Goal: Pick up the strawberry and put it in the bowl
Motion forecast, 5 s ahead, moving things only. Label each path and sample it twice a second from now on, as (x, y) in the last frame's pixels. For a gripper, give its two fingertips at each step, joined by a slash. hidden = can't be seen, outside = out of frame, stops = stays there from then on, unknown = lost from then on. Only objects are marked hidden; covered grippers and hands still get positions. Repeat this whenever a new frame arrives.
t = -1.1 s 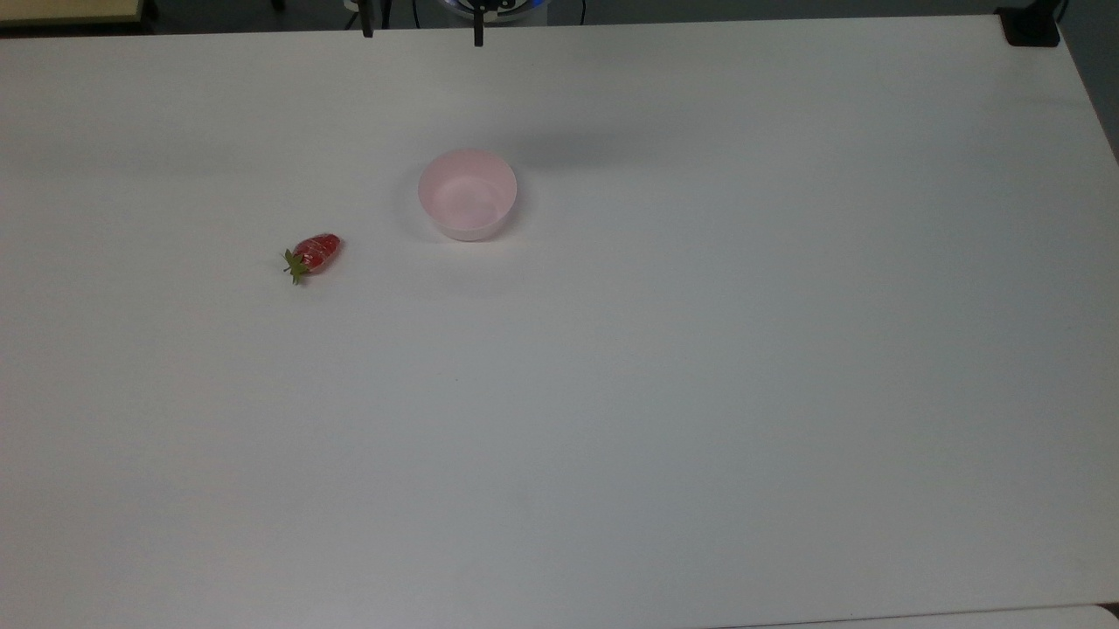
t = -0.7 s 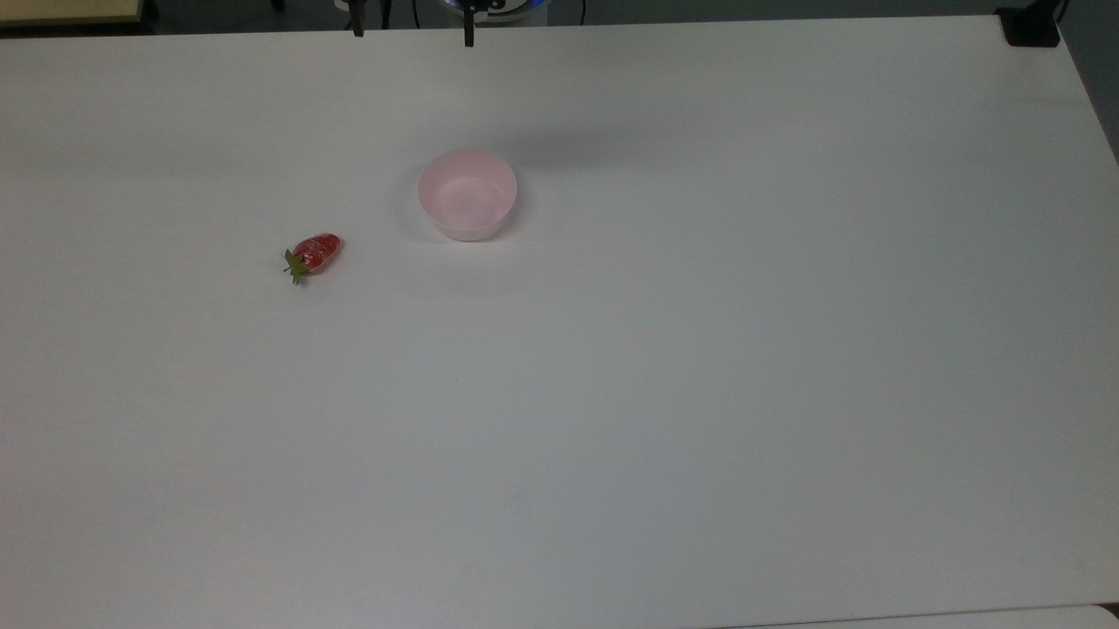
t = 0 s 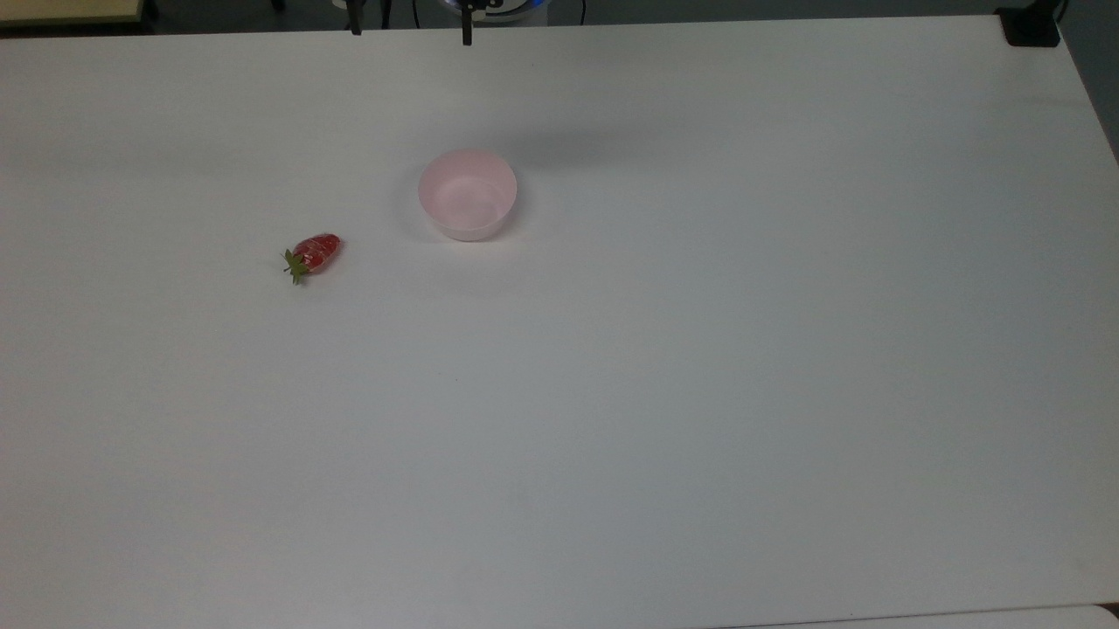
red strawberry: (313, 257) (313, 257) (313, 257) (313, 257) (313, 257) (313, 257) (313, 257) (313, 258) (315, 261) (363, 234) (427, 206)
gripper: (363, 31)/(460, 39) (363, 31)/(460, 39) (369, 31)/(467, 37) (305, 22)/(398, 42) (221, 85)/(282, 125) (246, 199)/(306, 234) (273, 220)/(327, 253) (307, 241)/(356, 270) (313, 253)/(338, 267) (351, 239)/(382, 250) (430, 193)/(465, 198)

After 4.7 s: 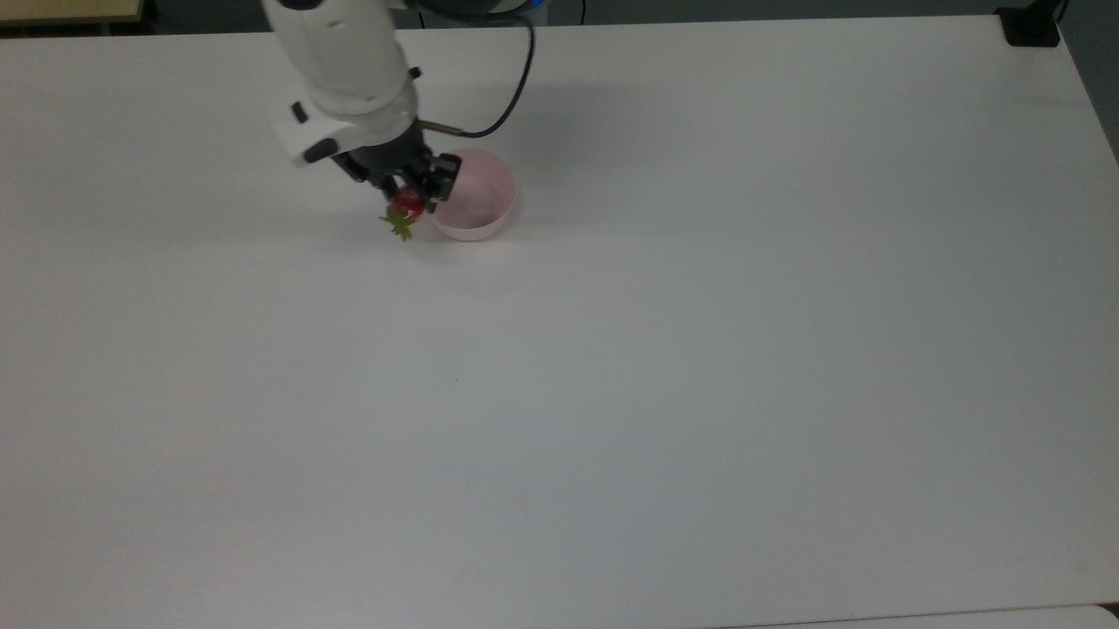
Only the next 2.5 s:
red strawberry: (406, 208) (448, 205) (466, 196) (474, 202) stops
gripper: (393, 205)/(427, 212) (441, 197)/(476, 201) (425, 190)/(487, 198) (390, 110)/(471, 126) (339, 38)/(427, 60) unknown

